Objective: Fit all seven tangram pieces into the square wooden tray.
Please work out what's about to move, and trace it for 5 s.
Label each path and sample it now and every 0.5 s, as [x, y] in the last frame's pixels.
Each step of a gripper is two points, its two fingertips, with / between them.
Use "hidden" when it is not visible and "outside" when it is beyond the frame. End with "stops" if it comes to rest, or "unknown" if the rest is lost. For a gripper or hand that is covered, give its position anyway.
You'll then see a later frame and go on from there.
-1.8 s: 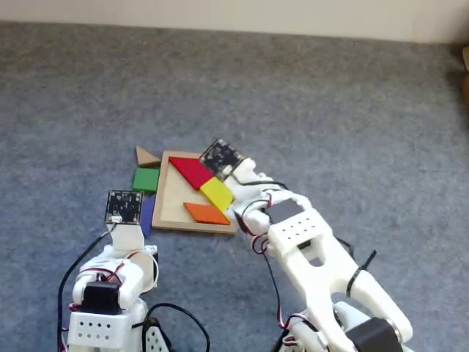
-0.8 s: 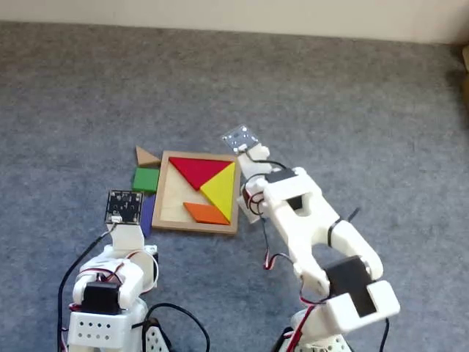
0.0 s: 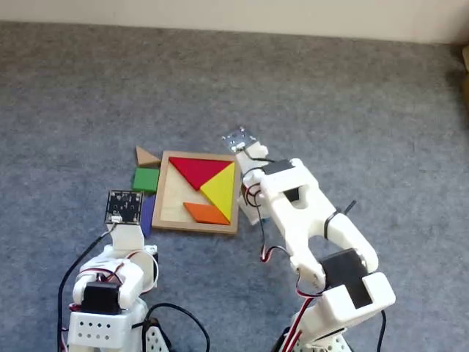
small blue triangle: [261, 210] [261, 210] [262, 208] hidden hidden hidden hidden [199, 198] stops
right gripper: [254, 217]/[267, 206] [255, 216]/[267, 205] [256, 214]/[267, 203] [243, 193]/[254, 183] [207, 191]/[216, 180] [204, 195]/[214, 185] [202, 200]/[211, 189] [204, 203]/[214, 192] [215, 203]/[225, 193] [226, 203]/[237, 193] [249, 215]/[259, 207]

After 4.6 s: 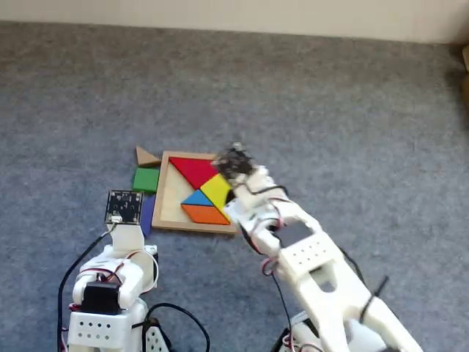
left gripper: [129, 254]/[136, 254] [129, 254]/[136, 254] [129, 254]/[136, 254] [129, 254]/[136, 254] [129, 254]/[136, 254] [129, 254]/[136, 254] [112, 249]/[120, 248] [95, 244]/[103, 242] [88, 233]/[97, 232] [98, 213]/[109, 215] [110, 195]/[129, 199]
right gripper: [229, 203]/[239, 194] [255, 218]/[264, 211] [280, 232]/[289, 228] [306, 247]/[314, 246] [306, 252]/[313, 250] [306, 257]/[313, 255] stops

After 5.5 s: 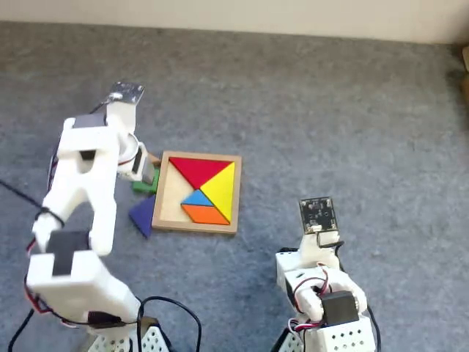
green square: [146, 180] [141, 183] [137, 186] [141, 184] [147, 180] [159, 182] [175, 188] [180, 190] stops
left gripper: [123, 177]/[149, 183] [123, 178]/[149, 186] [124, 180]/[149, 189] [129, 178]/[155, 190] [136, 175]/[161, 190] [148, 176]/[171, 193] [164, 179]/[184, 198] [169, 181]/[189, 200] [168, 181]/[190, 199] [164, 177]/[190, 194] [149, 172]/[178, 180]

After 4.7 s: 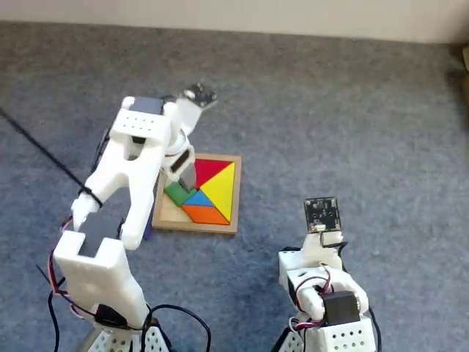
small tan triangle: hidden hidden [148, 156] [149, 153] [143, 154] [137, 157] [151, 152] [160, 161] [168, 170] [176, 173] [183, 174]
left gripper: [163, 175]/[190, 191] [140, 170]/[170, 173] [128, 169]/[158, 161] [130, 165]/[158, 156] [128, 160]/[152, 152] [127, 157]/[143, 152] [142, 151]/[160, 150] [151, 159]/[174, 159] [160, 167]/[188, 168] [167, 170]/[196, 173] [173, 172]/[203, 177]

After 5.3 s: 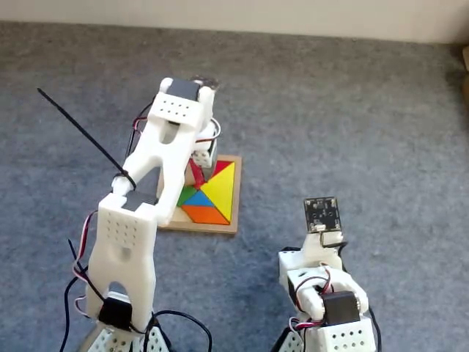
small tan triangle: [187, 175] [183, 174] [175, 173] stops
purple triangle: hidden hidden hidden [143, 216] [143, 216] [143, 216] [143, 216] [141, 214] [135, 212] [130, 211] [129, 212]
left gripper: [177, 173]/[207, 180] [173, 175]/[202, 183] [162, 172]/[190, 177] [153, 166]/[177, 167] [144, 160]/[164, 160] [134, 197]/[170, 203] [125, 224]/[168, 231] [115, 224]/[153, 235] [110, 218]/[146, 229] [111, 212]/[145, 224] [114, 199]/[148, 215]

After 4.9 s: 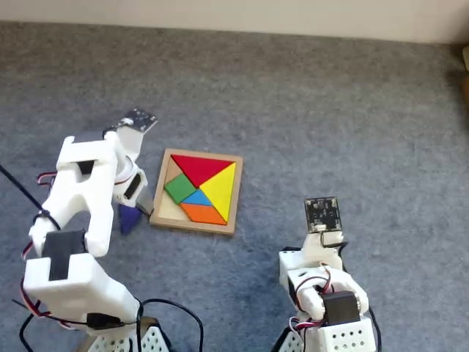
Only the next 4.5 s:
left gripper: [115, 199]/[149, 216] [112, 199]/[140, 214] [113, 203]/[138, 219] [113, 204]/[137, 221] [114, 205]/[137, 221] [105, 200]/[131, 210] [113, 216]/[146, 227] [107, 217]/[147, 225] [108, 216]/[142, 225] [109, 217]/[138, 226]

